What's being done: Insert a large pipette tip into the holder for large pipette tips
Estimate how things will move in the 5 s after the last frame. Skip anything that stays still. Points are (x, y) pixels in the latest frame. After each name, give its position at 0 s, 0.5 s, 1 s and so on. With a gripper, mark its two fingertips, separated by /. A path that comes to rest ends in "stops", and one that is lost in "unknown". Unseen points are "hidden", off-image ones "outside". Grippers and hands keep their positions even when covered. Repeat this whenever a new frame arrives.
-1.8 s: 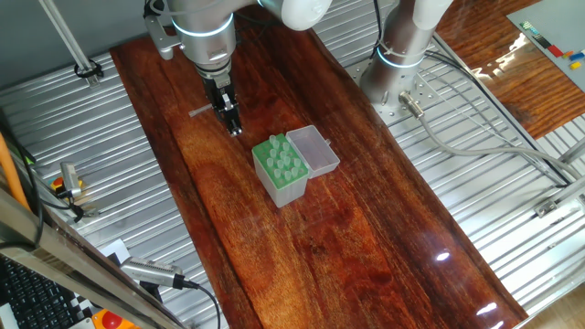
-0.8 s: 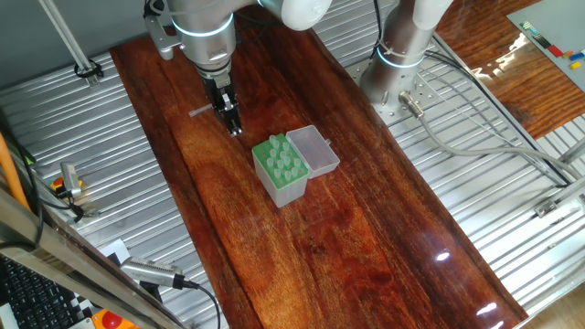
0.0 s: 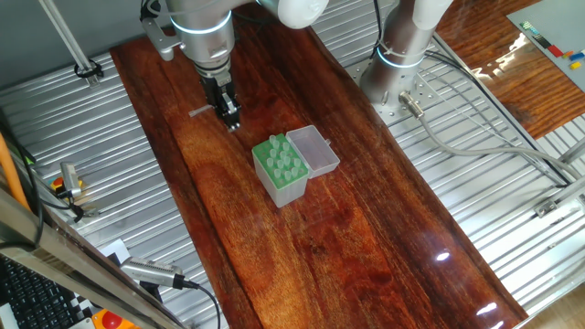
gripper: (233, 130)/(219, 110) (228, 124)/(224, 119) (226, 121)/(226, 121) (226, 121)/(226, 121) (226, 122)/(226, 122) (226, 122)/(226, 122) (226, 122)/(226, 122) (226, 122)/(226, 122) (227, 120)/(227, 120) (202, 112)/(202, 112) (194, 108)/(194, 108)

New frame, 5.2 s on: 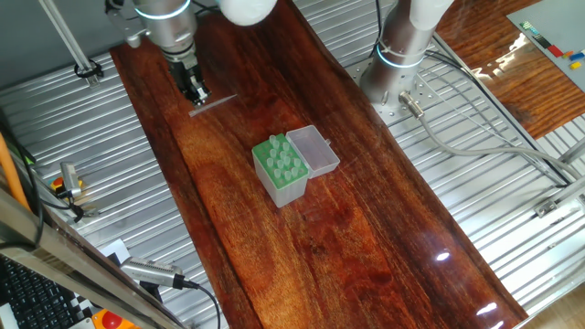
gripper: (196, 106)/(196, 106) (195, 107)/(195, 107) (185, 101)/(185, 101) (171, 89)/(171, 89) (174, 91)/(171, 86) (185, 101)/(178, 90) (185, 105)/(178, 95) (182, 105)/(175, 95) (182, 110)/(176, 100) (184, 112)/(177, 102) (187, 113)/(180, 104)

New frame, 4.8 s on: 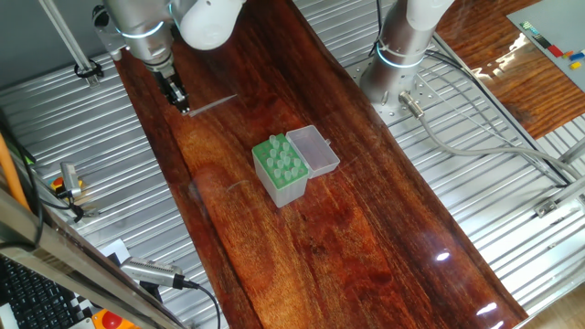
large translucent pipette tip: (211, 105) (211, 105) (211, 105) (212, 106) (211, 106) (207, 102) (196, 101) (188, 99) stops
gripper: (185, 112)/(178, 103) (195, 112)/(188, 103) (194, 114)/(190, 108) (194, 115)/(191, 111) (193, 117)/(190, 112) (188, 113)/(186, 110) (175, 108)/(173, 106) (168, 111)/(166, 108) stops

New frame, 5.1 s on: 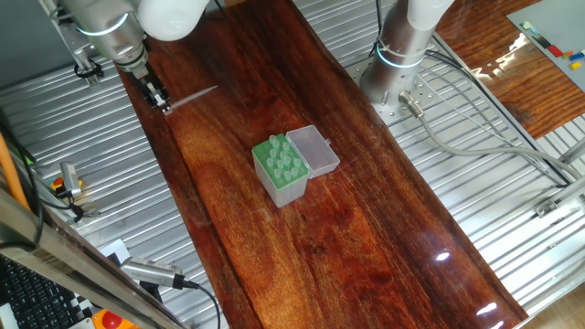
large translucent pipette tip: (189, 99) (189, 99) (192, 94) (201, 93) (208, 94) (208, 97) (212, 104) (209, 109) (206, 113) (209, 115) (209, 119)
gripper: (168, 111)/(166, 108) (168, 110)/(166, 108) (172, 105)/(170, 103) (187, 106)/(186, 103) (188, 105)/(186, 103) (188, 108)/(186, 106) (190, 117)/(188, 114) (182, 125)/(181, 122) (183, 125)/(181, 122) (185, 125)/(183, 122) (184, 130)/(183, 127)

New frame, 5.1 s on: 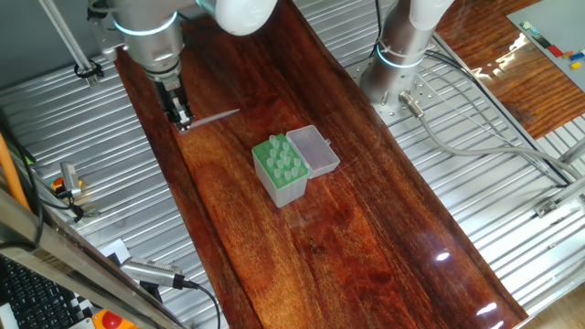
large translucent pipette tip: (208, 120) (207, 115) (209, 124) (210, 128) (210, 131) (211, 135) (213, 144) (215, 159) (215, 160) (216, 166) (217, 170)
gripper: (184, 130)/(182, 127) (185, 129)/(183, 126) (186, 134)/(184, 131) (189, 148)/(187, 145) (189, 149)/(187, 146) (189, 148)/(186, 146) (190, 157)/(188, 154) (190, 174)/(188, 171) (190, 174)/(187, 171) (191, 180)/(189, 177) (192, 185)/(190, 182)

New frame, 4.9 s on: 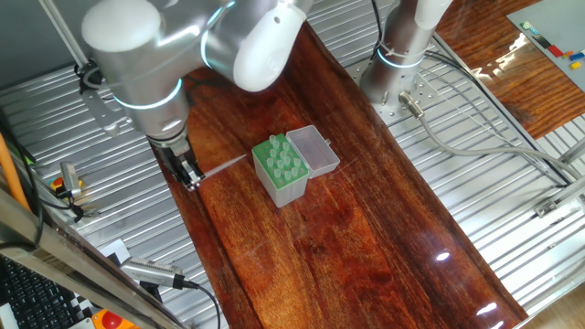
large translucent pipette tip: (217, 170) (217, 170) (217, 170) (219, 171) (224, 170) (227, 168) (229, 167) (231, 166) stops
gripper: (191, 185)/(189, 182) (193, 184)/(191, 181) (193, 185)/(191, 182) (195, 187)/(192, 184) (200, 185)/(198, 182) (202, 184)/(200, 181) (203, 184)/(200, 181) (204, 183)/(202, 180) (208, 180)/(206, 177) stops

